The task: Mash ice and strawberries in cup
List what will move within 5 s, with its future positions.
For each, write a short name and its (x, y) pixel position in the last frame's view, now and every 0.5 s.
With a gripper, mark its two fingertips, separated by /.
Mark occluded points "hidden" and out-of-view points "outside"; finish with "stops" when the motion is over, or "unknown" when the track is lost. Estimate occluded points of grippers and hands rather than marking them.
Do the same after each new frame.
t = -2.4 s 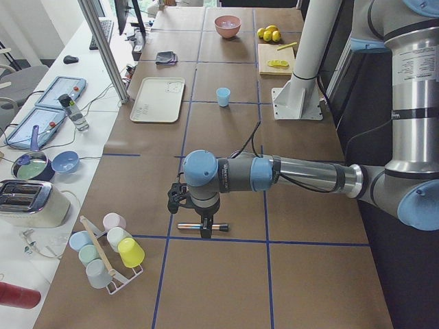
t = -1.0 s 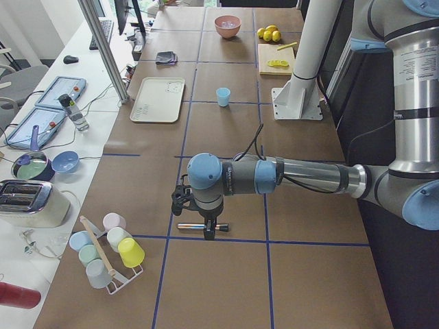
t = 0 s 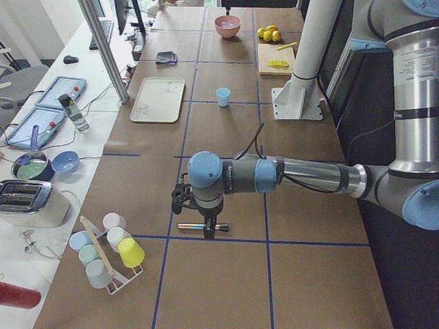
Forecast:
clear ice cube: (228, 25) (228, 25) (228, 25) (228, 25) (228, 25) (228, 25) (228, 25) (227, 25) (224, 26) (221, 48) (223, 64)
robot's right gripper: (230, 18)/(231, 13) (230, 23)/(234, 18) (230, 27)/(235, 22) (230, 29)/(235, 25) (230, 30)/(235, 25) (231, 30)/(235, 26) (231, 30)/(233, 29) (230, 29)/(231, 27) (225, 30)/(227, 29) (221, 52)/(224, 51) (227, 82)/(230, 81)

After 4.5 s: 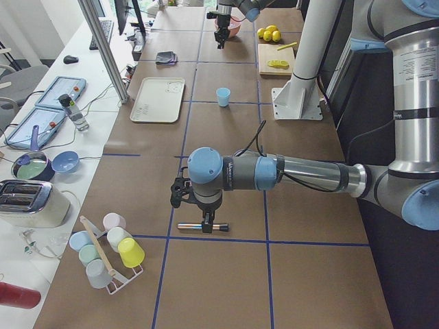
clear ice cube: (221, 48) (223, 64) (225, 80) (226, 88) hidden hidden hidden hidden hidden hidden hidden
robot's right gripper: (221, 52)/(224, 52) (227, 82)/(230, 81) (227, 90)/(230, 89) (226, 91)/(229, 90) (224, 89)/(229, 88) (221, 65)/(226, 63) (220, 37)/(223, 33) (223, 24)/(223, 18) (224, 26)/(223, 19) (226, 27)/(226, 21) (227, 28)/(227, 22)

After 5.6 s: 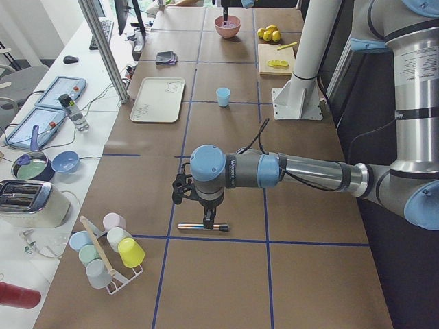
clear ice cube: (225, 25) (223, 23) (221, 21) (221, 30) (222, 51) (224, 73) hidden hidden hidden hidden hidden
robot's right gripper: (227, 28)/(227, 24) (226, 27)/(226, 25) (223, 24)/(223, 22) (221, 26)/(221, 24) (218, 49)/(219, 49) (224, 75)/(226, 74) (226, 87)/(228, 87) (225, 90)/(227, 89) (224, 86)/(228, 84) (220, 55)/(224, 53) (222, 30)/(224, 25)

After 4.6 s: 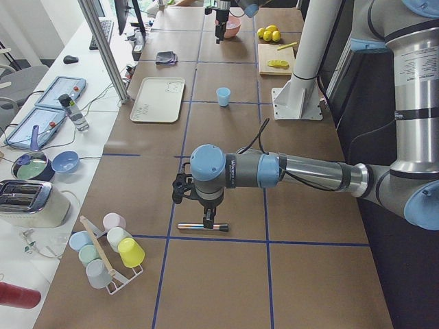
clear ice cube: hidden (227, 25) (227, 25) (227, 25) (227, 25) (227, 25) (227, 25) (225, 25) (223, 26) (221, 39) (222, 62)
robot's right gripper: (220, 46)/(223, 43) (225, 26)/(226, 21) (229, 23)/(232, 18) (226, 25)/(232, 20) (224, 27)/(229, 23) (226, 28)/(231, 24) (229, 28)/(233, 25) (231, 27)/(232, 26) (226, 26)/(228, 25) (220, 40)/(223, 40) (222, 66)/(225, 66)

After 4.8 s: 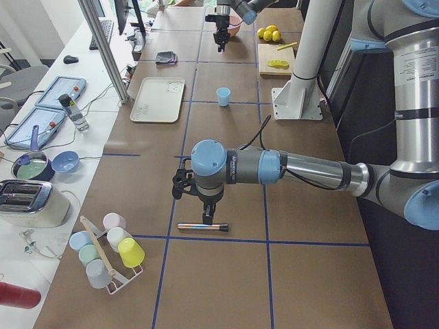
clear ice cube: (221, 51) (223, 77) (223, 86) hidden hidden hidden hidden hidden hidden hidden hidden
robot's left gripper: (210, 219)/(214, 194) (209, 218)/(214, 193) (211, 217)/(215, 192) (212, 217)/(216, 192) (212, 217)/(216, 192) (212, 210)/(214, 187) (213, 187)/(215, 166) (217, 181)/(219, 163) (221, 182)/(222, 166) (221, 183)/(222, 168) (222, 185)/(223, 170)
robot's right gripper: (221, 55)/(224, 55) (223, 80)/(225, 80) (223, 90)/(226, 89) (222, 91)/(226, 90) (219, 85)/(227, 83) (212, 52)/(221, 51) (214, 38)/(220, 35) stops

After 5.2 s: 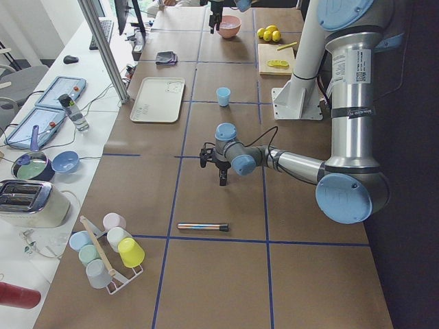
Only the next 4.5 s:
robot's left gripper: (223, 185)/(223, 171) (223, 180)/(223, 174) (216, 139)/(215, 134) (219, 95)/(219, 90) (221, 90)/(220, 85) (221, 90)/(221, 85) (221, 91)/(221, 83) (221, 92)/(220, 79) (208, 105)/(208, 92) (188, 148)/(193, 134)
robot's right gripper: (214, 36)/(219, 33) (214, 36)/(219, 33) (213, 35)/(219, 32) (213, 34)/(218, 32) (213, 34)/(218, 32) (213, 34)/(218, 32) (213, 34)/(218, 32) (213, 34)/(218, 31) (210, 25)/(215, 21) (210, 13)/(212, 8)

